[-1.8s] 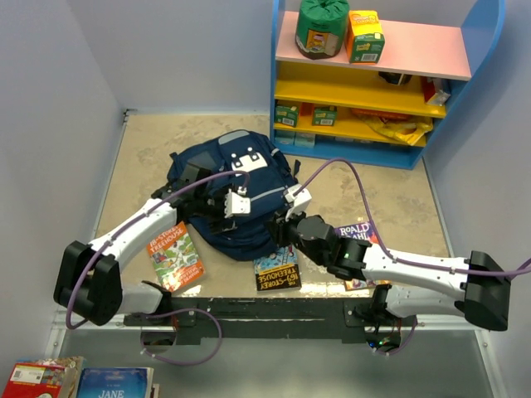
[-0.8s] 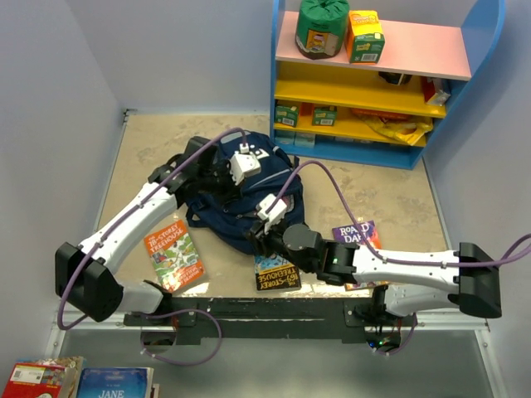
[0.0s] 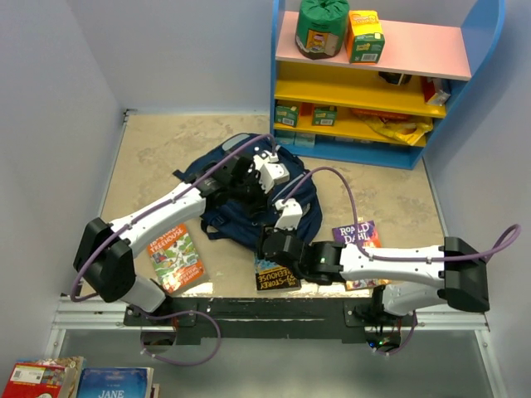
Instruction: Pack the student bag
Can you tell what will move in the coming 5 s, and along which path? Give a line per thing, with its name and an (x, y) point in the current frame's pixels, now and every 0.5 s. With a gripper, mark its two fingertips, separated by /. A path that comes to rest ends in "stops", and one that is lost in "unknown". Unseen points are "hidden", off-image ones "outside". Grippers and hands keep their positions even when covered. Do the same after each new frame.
navy blue backpack: (253, 192) (255, 193) (256, 193) (256, 193) (257, 194) (256, 197) (255, 200) (254, 203) (256, 204) stops
robot's left gripper: (268, 207)/(268, 207) (274, 207)/(274, 207) (274, 207)/(274, 207) (275, 208)/(275, 208) (273, 204)/(274, 208) (265, 219)/(265, 225) (257, 241)/(256, 247) (254, 240)/(254, 240) (251, 236)/(251, 236) (245, 234)/(245, 234) (247, 234)/(247, 243)
robot's right gripper: (256, 240)/(270, 238) (257, 230)/(272, 231) (266, 227)/(279, 228) (268, 231)/(274, 232) (273, 231)/(273, 231) (271, 240)/(272, 240) (266, 248)/(266, 248) (264, 249)/(264, 249) (274, 247)/(275, 247) (270, 257)/(275, 255) (272, 256)/(273, 256)

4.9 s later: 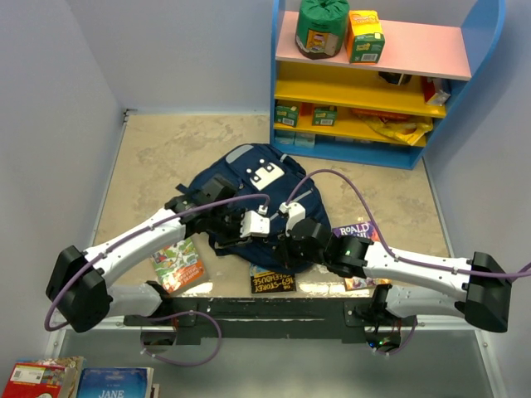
navy blue backpack: (259, 206) (259, 206) (259, 206) (258, 206) (255, 206) (248, 205) (228, 202) (229, 204) (230, 203) stops
black and blue Treehouse book: (273, 269) (273, 269) (273, 269) (273, 269) (273, 269) (269, 270) (260, 269) stops
robot's left gripper: (246, 235)/(245, 244) (253, 229)/(252, 239) (257, 230)/(253, 248) (257, 236)/(257, 237) (255, 235)/(255, 235) (245, 229)/(245, 230) (226, 224)/(226, 225) (225, 222)/(222, 234) (270, 210)/(269, 234) (269, 203)/(274, 225) (271, 190)/(279, 211)
robot's right gripper: (273, 256)/(273, 256) (272, 257)/(272, 256) (271, 258)/(272, 257) (275, 260)/(275, 259) (279, 254)/(279, 254) (278, 248)/(278, 248) (287, 226)/(287, 226) (302, 199)/(302, 199) (301, 199)/(301, 199) (309, 194)/(309, 194) (307, 201)/(307, 201)

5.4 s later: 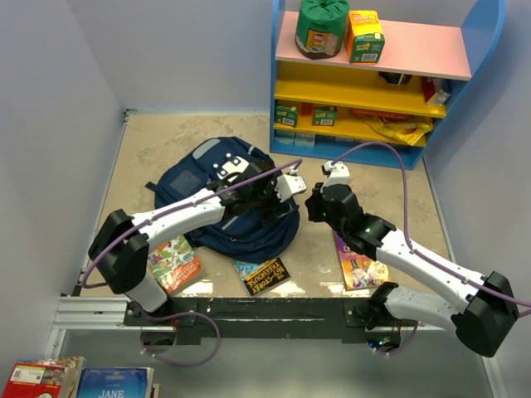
navy blue backpack: (228, 199) (232, 204) (235, 210) (238, 214) (236, 213) (234, 212) (233, 211) (232, 211) (231, 210) (228, 212) (229, 217)
robot's left gripper: (269, 192)/(278, 214) (269, 199)/(273, 211) (282, 211)/(282, 211) (258, 232)/(258, 232) (254, 222)/(254, 222) (251, 221)/(251, 221) (249, 219)/(249, 219) (247, 218)/(247, 218) (248, 216)/(248, 216) (245, 222)/(245, 222) (241, 234)/(241, 234)
robot's right gripper: (307, 201)/(307, 201) (308, 201)/(308, 201) (312, 200)/(312, 200) (294, 216)/(306, 212) (276, 242)/(285, 235) (272, 242)/(282, 234) (270, 244)/(280, 235) (265, 244)/(273, 238) (270, 239)/(270, 239) (280, 229)/(281, 229) (280, 211)/(281, 210)

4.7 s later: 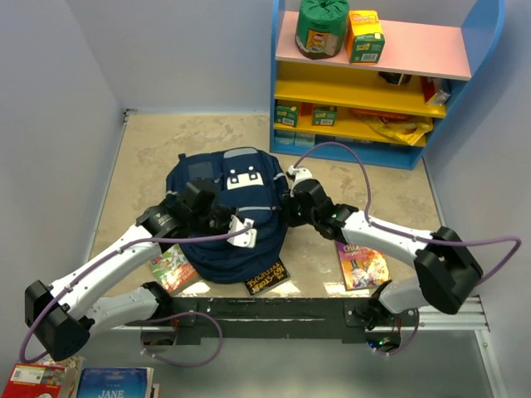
navy blue backpack: (227, 213) (231, 220) (229, 220) (229, 216) (227, 209) (225, 199) (225, 199) (225, 199) (224, 198) (224, 197) (220, 203)
robot's left gripper: (244, 225)/(244, 225) (240, 235)/(240, 235) (238, 237)/(238, 237) (257, 228)/(247, 257) (261, 234)/(260, 238) (260, 205)/(259, 206) (262, 199)/(261, 228) (254, 199)/(259, 221) (254, 205)/(258, 218) (258, 208)/(258, 208) (242, 194)/(242, 194)
robot's right gripper: (282, 214)/(283, 214) (279, 207)/(284, 206) (292, 203)/(308, 202) (296, 213)/(310, 213) (298, 211)/(311, 211) (300, 210)/(313, 211) (299, 207)/(312, 208) (298, 206)/(310, 206) (297, 206)/(308, 207) (297, 206)/(308, 207) (294, 205)/(304, 205)

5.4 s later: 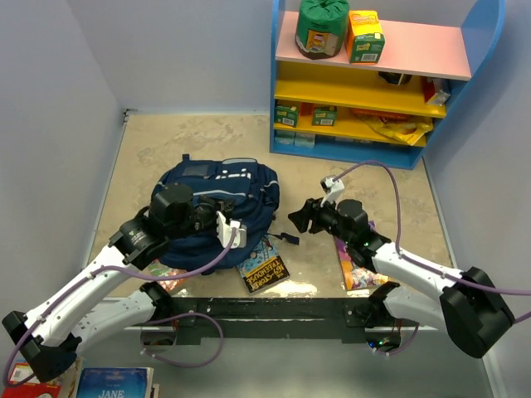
navy blue backpack: (214, 212) (215, 213) (216, 214) (219, 215) (222, 216) (234, 212) (241, 209) (230, 209) (215, 219) (219, 209) (218, 206)
robot's left gripper: (235, 201)/(235, 201) (234, 197)/(234, 197) (234, 197)/(234, 197) (234, 197)/(234, 197) (237, 201)/(237, 201) (252, 207)/(252, 207) (267, 206)/(267, 206) (262, 194)/(262, 194) (250, 195)/(250, 195) (258, 180)/(258, 180) (257, 175)/(257, 175)
robot's right gripper: (289, 215)/(300, 211) (270, 228)/(282, 219) (268, 216)/(280, 209) (274, 213)/(274, 213) (277, 228)/(277, 228) (276, 240)/(276, 240) (263, 255)/(263, 255) (265, 246)/(265, 246) (272, 228)/(272, 228) (278, 219)/(278, 219) (280, 223)/(280, 223)

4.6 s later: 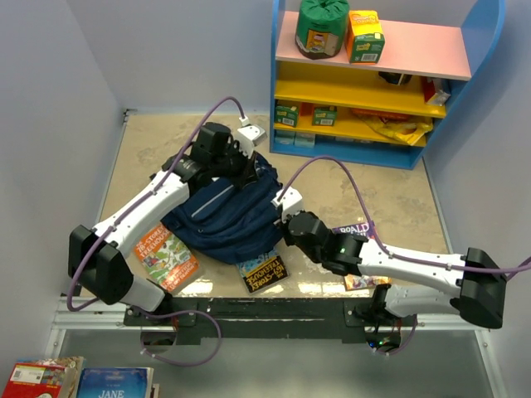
navy blue backpack: (220, 206) (217, 206) (228, 196) (228, 192) (229, 192) (232, 196) (231, 197) (229, 197) (224, 194) stops
robot's left gripper: (258, 177)/(258, 177) (258, 176)/(258, 176) (273, 185)/(273, 185) (278, 191)/(278, 191) (280, 191)/(280, 191) (276, 176)/(282, 184) (257, 170)/(265, 186) (247, 228)/(250, 244) (245, 237)/(249, 250) (239, 229)/(244, 244) (239, 230)/(243, 241)
robot's right gripper: (280, 220)/(280, 220) (276, 224)/(276, 224) (263, 237)/(263, 237) (251, 240)/(251, 240) (238, 243)/(240, 240) (244, 234)/(256, 224) (265, 228)/(285, 224) (267, 222)/(283, 224) (272, 212)/(273, 212) (267, 207)/(283, 210) (258, 215)/(273, 219)

